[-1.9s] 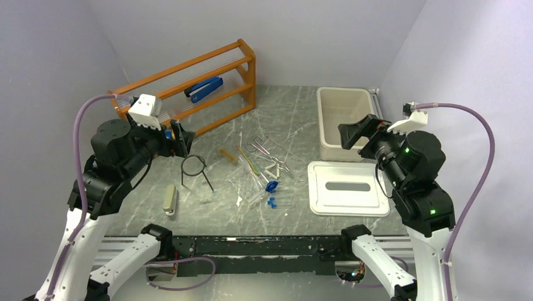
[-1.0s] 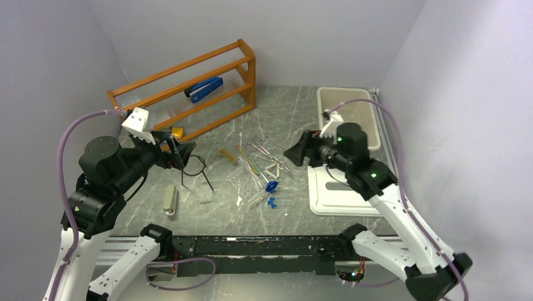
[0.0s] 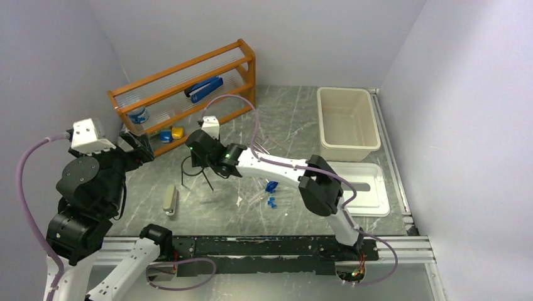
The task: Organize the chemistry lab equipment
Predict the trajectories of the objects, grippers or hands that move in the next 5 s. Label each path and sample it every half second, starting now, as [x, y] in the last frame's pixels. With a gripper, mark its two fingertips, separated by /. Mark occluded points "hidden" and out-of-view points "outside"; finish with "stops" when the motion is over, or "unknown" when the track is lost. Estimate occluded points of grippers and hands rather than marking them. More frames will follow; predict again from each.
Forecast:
black wire tripod stand: [195, 170] [191, 170] [191, 157] [240, 110] [329, 91] [335, 108] [328, 110] [334, 116] [333, 116] [329, 118] [306, 117]
beige plastic bin: [347, 123] [347, 123] [347, 123] [347, 123] [347, 123] [347, 123] [343, 122] [342, 122] [342, 122] [341, 122] [317, 121]
robot's left gripper: [116, 140]/[146, 132] [115, 141]/[147, 133] [114, 140]/[146, 133] [115, 139]/[147, 132] [126, 135]/[156, 130] [139, 134]/[166, 130] [143, 134]/[169, 130] [145, 133]/[171, 130] [152, 131]/[177, 129] [209, 135]/[224, 136] [239, 136]/[251, 138]
robot's right gripper: [194, 157]/[206, 156] [196, 163]/[198, 162] [194, 155]/[196, 155] [246, 100]/[248, 100] [336, 85]/[337, 85] [340, 106]/[341, 107] [332, 105]/[333, 106] [334, 108]/[335, 109] [333, 106]/[334, 107] [327, 109]/[328, 110] [305, 110]/[305, 111]

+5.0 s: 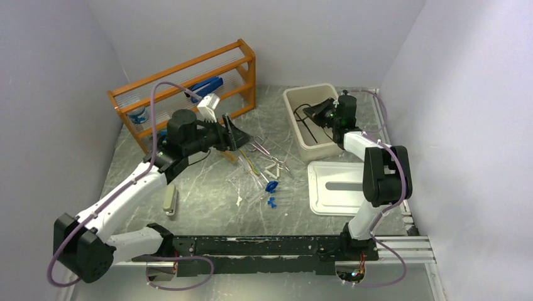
black wire tripod stand: [306, 117] [315, 99] [303, 103] [303, 105] [307, 103] [310, 102] [310, 108] [308, 111] [307, 109] [308, 110] [314, 115]
robot's left gripper: [242, 137]/[253, 138] [265, 122]/[276, 119] [284, 106]/[294, 103] [297, 105]/[297, 105] [299, 103]/[300, 103] [291, 104]/[302, 102] [264, 98]/[278, 100] [235, 128]/[251, 132] [228, 138]/[244, 142] [224, 140]/[241, 143] [215, 140]/[234, 144]
robot's right gripper: [305, 110]/[305, 110] [312, 90]/[313, 91] [301, 97]/[302, 97] [303, 101]/[305, 103] [301, 109]/[302, 112] [308, 106]/[309, 106] [310, 105]/[311, 106] [307, 113]/[307, 113] [304, 103]/[305, 109] [308, 94]/[313, 108] [313, 108]/[322, 120]

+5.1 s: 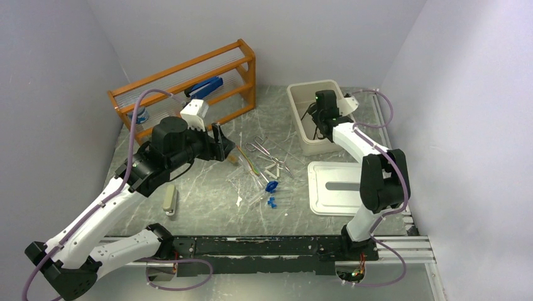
black wire tripod stand: [315, 116] [316, 116] [316, 115] [310, 111] stops
graduated cylinder with blue base: [262, 173] [262, 173] [262, 173] [262, 173] [262, 173] [262, 173] [262, 173] [261, 174] [260, 172] [266, 157] [304, 116]
robot's left gripper: [215, 140]/[234, 144] [214, 140]/[233, 144] [214, 140]/[233, 144] [213, 140]/[233, 144] [211, 139]/[231, 143] [201, 149]/[225, 151] [205, 168]/[224, 168] [207, 169]/[226, 169] [205, 168]/[225, 167] [202, 165]/[222, 164] [200, 163]/[220, 162]
robot's right gripper: [314, 110]/[324, 123] [330, 112]/[335, 117] [328, 122]/[330, 124] [315, 120]/[317, 121] [323, 111]/[326, 113] [282, 125]/[297, 126] [257, 170]/[265, 167] [258, 176]/[263, 174] [256, 176]/[261, 174] [258, 160]/[262, 159] [304, 111]/[309, 111]

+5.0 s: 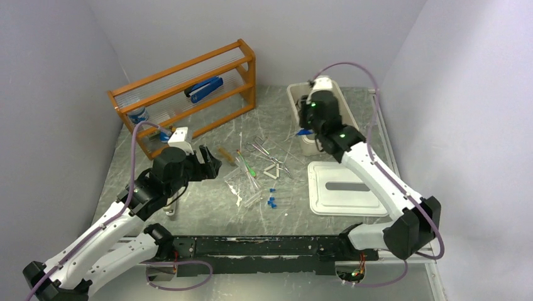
graduated cylinder with blue base: [302, 116] [326, 113] [327, 122] [326, 125] [327, 125] [327, 125] [327, 125] [327, 125] [327, 125] [327, 125] hidden
metal crucible tongs: [268, 155] [268, 155] [268, 155] [268, 155] [268, 155] [268, 155] [268, 155] [268, 156] [267, 156] [269, 153] [288, 102]
robot's left gripper: [200, 163]/[220, 162] [202, 162]/[222, 162] [205, 164]/[225, 163] [207, 163]/[227, 162] [206, 162]/[227, 161] [202, 157]/[224, 157] [193, 151]/[216, 150] stops
robot's right gripper: [300, 113]/[304, 113] [327, 111]/[331, 111] [325, 122]/[329, 121] [322, 125]/[326, 125] [323, 122]/[331, 122] [303, 106]/[318, 105] [270, 150]/[279, 147] [266, 157]/[271, 155] [263, 153]/[266, 152] [264, 149]/[265, 149] [280, 106]/[280, 106]

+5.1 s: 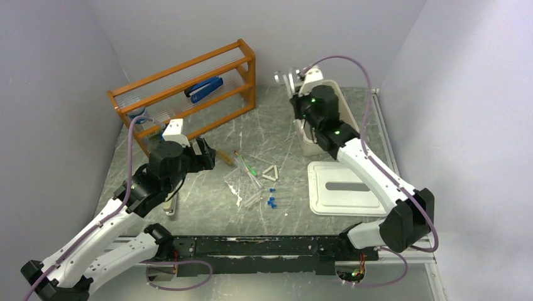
metal crucible tongs: [292, 91] [320, 93] [321, 104] [321, 111] [322, 117] stops
robot's right gripper: [294, 99]/[295, 99] [326, 97]/[326, 97] [324, 107]/[325, 107] [328, 109]/[329, 109] [325, 118]/[326, 118] [326, 107]/[333, 106] [296, 106]/[306, 104] [272, 144]/[280, 140] [278, 148]/[285, 144] [284, 150]/[289, 146] [284, 151]/[285, 150]

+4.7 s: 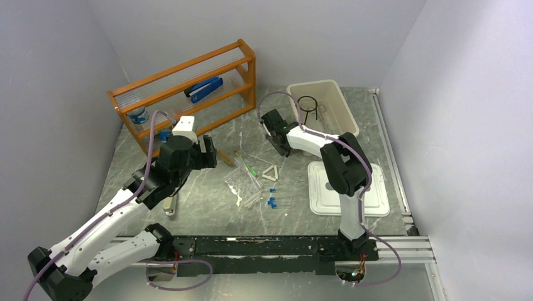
clear plastic pipette: [285, 150] [285, 150] [283, 149] [283, 137] [298, 110] [319, 103] [322, 113] [320, 118] stops
robot's left gripper: [193, 149]/[215, 150] [198, 149]/[220, 149] [198, 145]/[222, 145] [202, 147]/[224, 146] [209, 145]/[229, 146] [205, 147]/[226, 152] [205, 147]/[226, 152] [210, 146]/[229, 153] [210, 147]/[230, 154] [209, 147]/[230, 154] [204, 145]/[226, 151]
robot's right gripper: [285, 150]/[290, 147] [282, 152]/[283, 151] [278, 154]/[278, 154] [282, 149]/[282, 149] [295, 107]/[295, 107] [335, 100]/[335, 100] [327, 111]/[327, 111] [325, 119]/[326, 119] [327, 112]/[334, 111] [284, 118]/[297, 113] [257, 162]/[268, 155]

